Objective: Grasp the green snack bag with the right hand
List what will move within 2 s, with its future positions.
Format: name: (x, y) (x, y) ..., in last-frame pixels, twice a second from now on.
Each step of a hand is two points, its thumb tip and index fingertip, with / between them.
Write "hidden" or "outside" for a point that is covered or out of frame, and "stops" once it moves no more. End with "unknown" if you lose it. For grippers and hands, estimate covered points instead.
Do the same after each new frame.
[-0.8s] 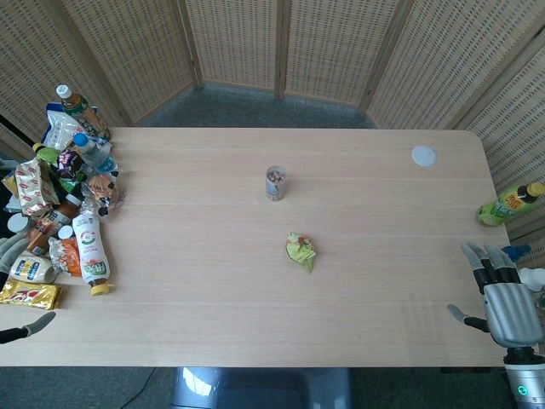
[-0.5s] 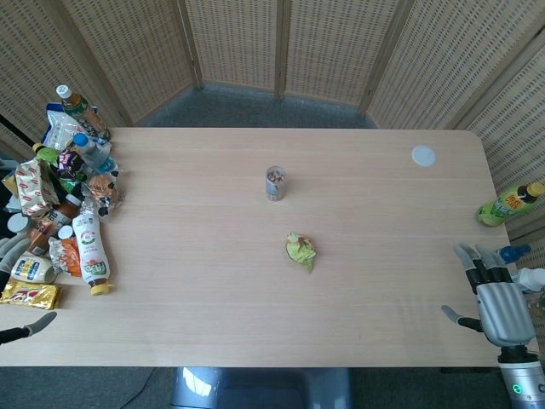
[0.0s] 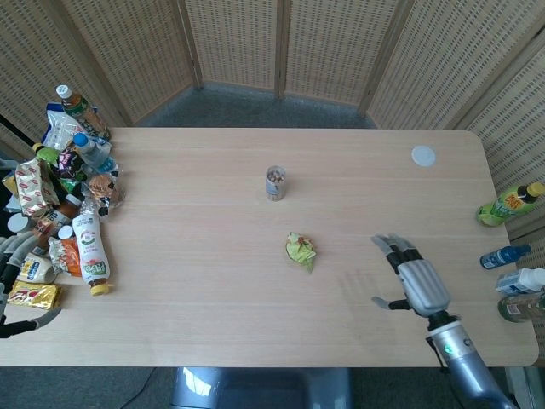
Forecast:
left hand: (60, 308)/(37, 237) (57, 302)/(36, 231) (54, 300)/(32, 229) (51, 297)/(28, 228) (49, 297)/(26, 228)
right hand: (373, 298)/(372, 237) (310, 285)/(305, 229) (301, 275)/(298, 228) (293, 267)/(293, 229) (289, 265)/(295, 233)

